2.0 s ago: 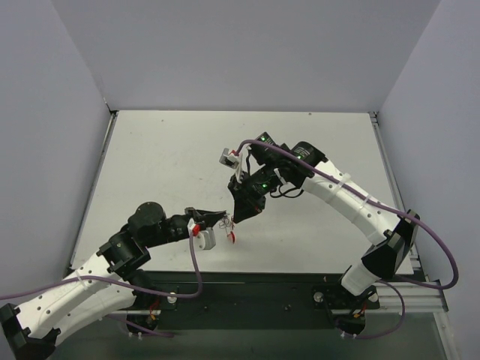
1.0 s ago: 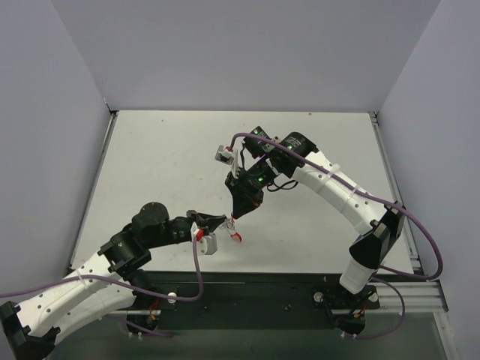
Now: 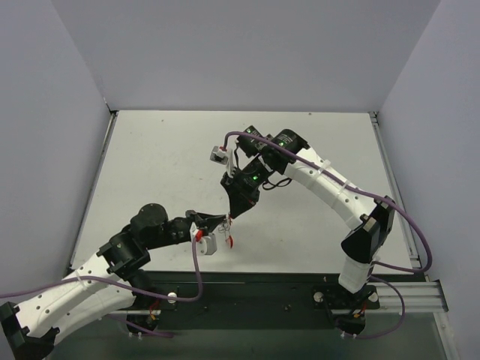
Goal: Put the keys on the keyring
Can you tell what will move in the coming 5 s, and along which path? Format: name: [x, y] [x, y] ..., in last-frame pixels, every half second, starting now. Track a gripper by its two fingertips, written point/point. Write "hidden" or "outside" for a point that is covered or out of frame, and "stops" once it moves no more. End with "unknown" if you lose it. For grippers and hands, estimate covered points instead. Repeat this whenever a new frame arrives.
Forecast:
key with red tag: [229, 220] [230, 221] [230, 221] [230, 222] [231, 223] [232, 224] [230, 230] [230, 231] [226, 228] stops
robot's right gripper: [230, 216]/[230, 216] [230, 217]/[230, 217] [231, 218]/[231, 218] [231, 219]/[231, 219] [232, 219]/[232, 219] [231, 220]/[231, 220] [231, 228]/[231, 228] [230, 228]/[230, 228] [228, 226]/[228, 226] stops

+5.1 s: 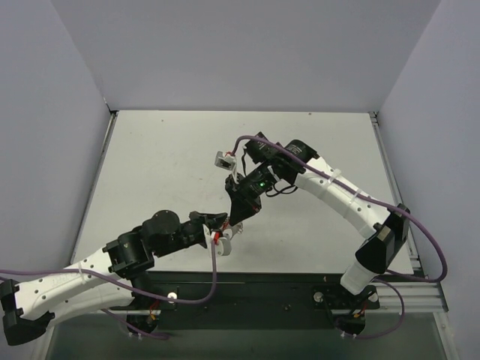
keyring with red tag: [234, 229] [235, 223] [237, 217] [237, 212] [238, 210] [243, 212] [249, 214] stops
key with red tag: [227, 225] [228, 221] [229, 216] [231, 210] [234, 207] [236, 209] [239, 211] [242, 209] [245, 208] [245, 206] [243, 210]
robot's left gripper: [227, 214]/[227, 214] [229, 214]/[229, 214] [232, 204]/[232, 204] [234, 193]/[234, 193] [234, 191]/[234, 191] [237, 196]/[237, 196] [239, 199]/[239, 199] [243, 197]/[243, 197] [246, 194]/[246, 194] [244, 194]/[244, 194] [242, 197]/[242, 197]
robot's right gripper: [228, 223]/[228, 223] [228, 222]/[228, 222] [228, 211]/[228, 211] [229, 202]/[229, 202] [228, 205]/[228, 200] [233, 211]/[233, 198] [234, 208]/[234, 193] [237, 214]/[236, 198] [238, 214]/[238, 197] [243, 215]/[244, 193] [255, 204]/[257, 184]

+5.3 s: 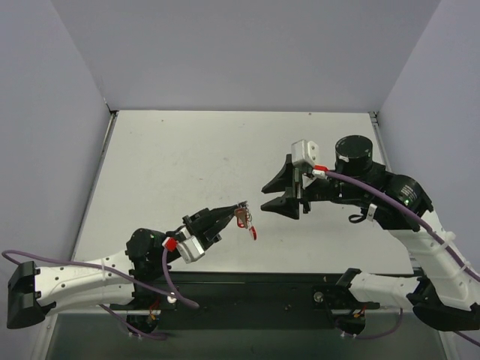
keyring with red tag: [249, 220] [250, 229] [251, 229] [252, 230] [253, 231] [252, 230] [249, 229] [250, 227] [250, 224] [250, 226] [252, 235]
key with red tag: [241, 218] [242, 227] [244, 228] [244, 228] [244, 228] [243, 226] [240, 219] [238, 212] [243, 210] [244, 213] [246, 221]
robot's left gripper: [243, 204]/[243, 204] [246, 214]/[246, 214] [249, 214]/[249, 214] [249, 213]/[249, 213] [249, 214]/[249, 214] [248, 215]/[248, 215] [239, 207]/[244, 219] [229, 203]/[236, 216] [218, 201]/[229, 223] [236, 200]/[243, 222] [233, 207]/[236, 227]
robot's right gripper: [259, 202]/[259, 190] [251, 208]/[250, 203] [250, 215]/[250, 209] [248, 215]/[248, 211] [247, 213]/[247, 212] [246, 212]/[246, 212] [247, 209]/[247, 209] [247, 208]/[247, 208] [248, 207]/[248, 207] [248, 208]/[248, 208] [250, 217]/[250, 217]

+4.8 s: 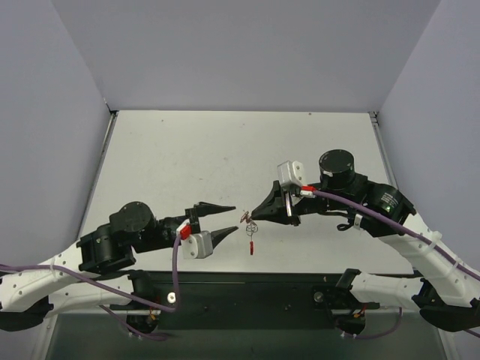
keyring with red tag: [251, 231] [253, 239] [252, 240] [253, 241] [254, 241] [254, 241] [253, 239] [253, 237] [255, 235] [256, 233] [253, 231]
key with red tag: [245, 218] [247, 226] [248, 228] [249, 229] [249, 229] [249, 229] [248, 227] [246, 226] [247, 224] [247, 222] [246, 217]
robot's left gripper: [236, 207]/[239, 227] [238, 213]/[239, 227] [244, 216]/[243, 230] [247, 216]/[246, 229] [248, 222]/[247, 225] [247, 224]/[247, 224] [244, 223]/[244, 223] [243, 222]/[243, 222] [245, 222]/[245, 222] [247, 220]/[247, 220] [247, 213]/[247, 231]
robot's right gripper: [249, 213]/[249, 213] [250, 222]/[250, 222] [251, 223]/[251, 223] [251, 223]/[251, 223] [251, 223]/[251, 223] [251, 221]/[251, 221] [249, 217]/[249, 217] [249, 214]/[249, 214] [249, 211]/[249, 211] [250, 208]/[250, 208] [249, 203]/[249, 203]

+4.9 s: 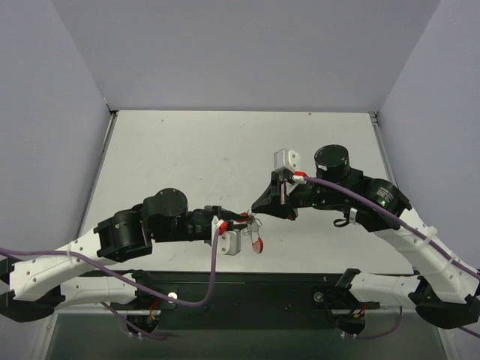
keyring with red tag: [253, 231] [251, 228] [251, 227] [253, 226] [253, 226] [253, 226] [252, 227] [252, 226] [253, 224] [250, 213] [248, 197]
key with red tag: [246, 217] [245, 215] [246, 215] [248, 216] [248, 216] [247, 217] [247, 218] [248, 216] [248, 214] [245, 203] [242, 189]
robot's left gripper: [248, 217]/[248, 225] [230, 197]/[236, 228] [228, 170]/[237, 194] [228, 171]/[227, 191] [242, 185]/[240, 200] [247, 193]/[245, 207] [250, 199]/[248, 210] [253, 204]/[252, 211] [252, 207]/[252, 207] [250, 197]/[250, 197] [247, 178]/[247, 178]
robot's right gripper: [250, 205]/[250, 205] [248, 199]/[248, 199] [248, 203]/[248, 203] [251, 206]/[251, 206] [251, 205]/[251, 205] [250, 205]/[250, 205] [250, 205]/[250, 205] [250, 205]/[250, 205] [251, 203]/[251, 203] [253, 207]/[255, 188] [250, 201]/[263, 171]

